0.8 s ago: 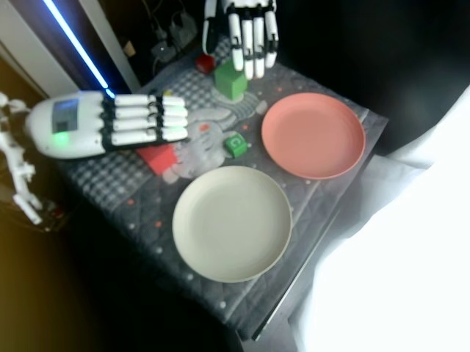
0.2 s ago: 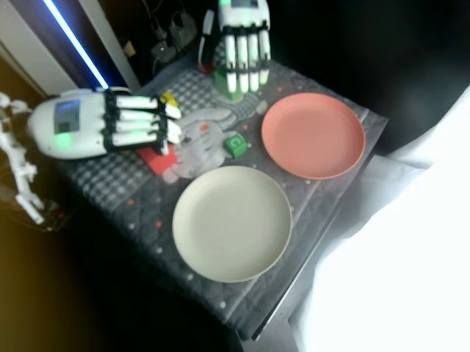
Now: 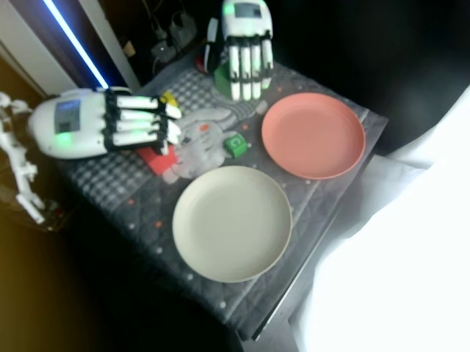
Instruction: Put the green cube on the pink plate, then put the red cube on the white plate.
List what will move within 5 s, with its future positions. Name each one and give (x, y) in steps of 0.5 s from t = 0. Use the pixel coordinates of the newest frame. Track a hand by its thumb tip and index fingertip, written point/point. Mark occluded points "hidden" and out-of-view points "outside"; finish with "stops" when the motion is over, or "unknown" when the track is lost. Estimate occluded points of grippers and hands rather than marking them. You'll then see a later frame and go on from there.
large green cube: (231, 80) (232, 79) (246, 69) (283, 55) (313, 92) (318, 116) (315, 124) (312, 128) stops
left robot hand: (137, 106)/(181, 114) (138, 107)/(181, 116) (140, 109)/(180, 117) (140, 112)/(178, 118) (140, 115)/(178, 120) (141, 115)/(179, 120) (142, 114)/(182, 118) (142, 121)/(184, 127) (144, 136)/(179, 143) (145, 142)/(173, 146) (152, 130)/(183, 133)
right robot hand: (207, 72)/(236, 100) (214, 72)/(239, 99) (230, 66)/(257, 87) (263, 61)/(301, 72) (292, 101)/(330, 114) (296, 121)/(336, 140) (281, 109)/(346, 126) (263, 83)/(349, 87) (256, 66)/(337, 52) (258, 65)/(337, 47) (262, 63)/(341, 44)

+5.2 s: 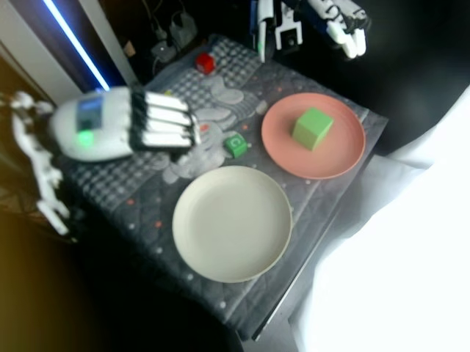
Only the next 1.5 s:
left robot hand: (156, 121)/(191, 125) (198, 163)/(231, 167) (219, 184)/(262, 186) (223, 188)/(282, 188)
right robot hand: (263, 61)/(342, 43) (253, 53)/(331, 24) (248, 49)/(326, 14) (247, 47)/(324, 10)

